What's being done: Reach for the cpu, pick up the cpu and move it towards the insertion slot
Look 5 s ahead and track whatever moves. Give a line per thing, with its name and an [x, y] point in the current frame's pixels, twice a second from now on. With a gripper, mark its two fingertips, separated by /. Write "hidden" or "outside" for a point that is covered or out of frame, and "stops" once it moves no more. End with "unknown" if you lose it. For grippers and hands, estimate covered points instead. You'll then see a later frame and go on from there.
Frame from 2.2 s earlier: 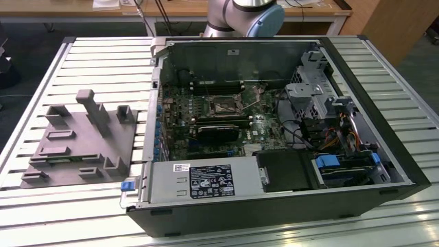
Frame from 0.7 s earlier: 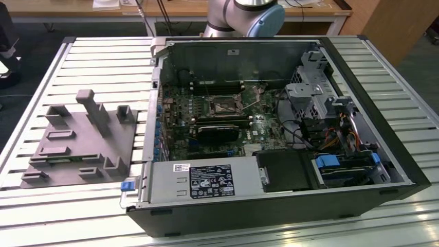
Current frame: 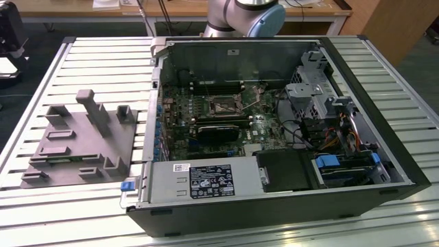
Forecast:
square silver CPU: [4, 67] [11, 67] [18, 66] [26, 66] [35, 66] [44, 66] [53, 65] [62, 65] [70, 65] [80, 64] [92, 64]
gripper: [31, 69]/[2, 70] [38, 68]/[9, 69] [45, 68]/[17, 69] [52, 68]/[24, 69] [60, 68]/[32, 69] [68, 67]/[40, 69] [75, 67]/[48, 68] [84, 67]/[56, 68] [93, 67]/[65, 68] [102, 66]/[75, 67] [113, 66]/[86, 67]

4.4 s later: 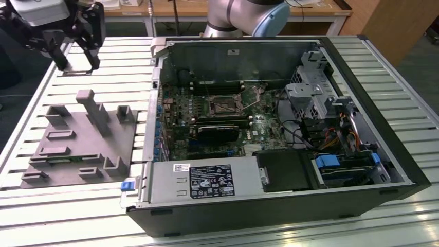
square silver CPU: [78, 64] [89, 64] [101, 64] [115, 63] [127, 63] [140, 63] [153, 63] [166, 62] [178, 62] [190, 62] [202, 61]
gripper: [100, 67]/[73, 68] [110, 66]/[84, 67] [122, 66]/[96, 67] [135, 66]/[109, 66] [147, 65]/[121, 66] [159, 65]/[134, 66] [171, 64]/[146, 65] [183, 64]/[158, 65] [195, 64]/[170, 65] [207, 63]/[183, 64] [218, 63]/[193, 64]

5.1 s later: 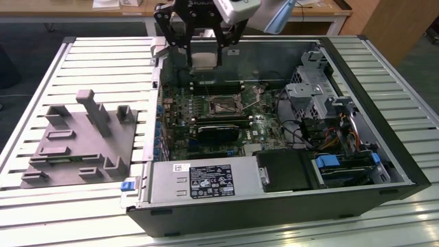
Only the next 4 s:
square silver CPU: [204, 61] [210, 62] [217, 62] [224, 63] [228, 62] [230, 61] [232, 60] stops
gripper: [219, 63]/[195, 64] [227, 62]/[203, 63] [234, 63]/[211, 64] [239, 65]/[216, 65] [241, 65]/[220, 66] [244, 64]/[223, 64] [245, 62]/[225, 63] stops

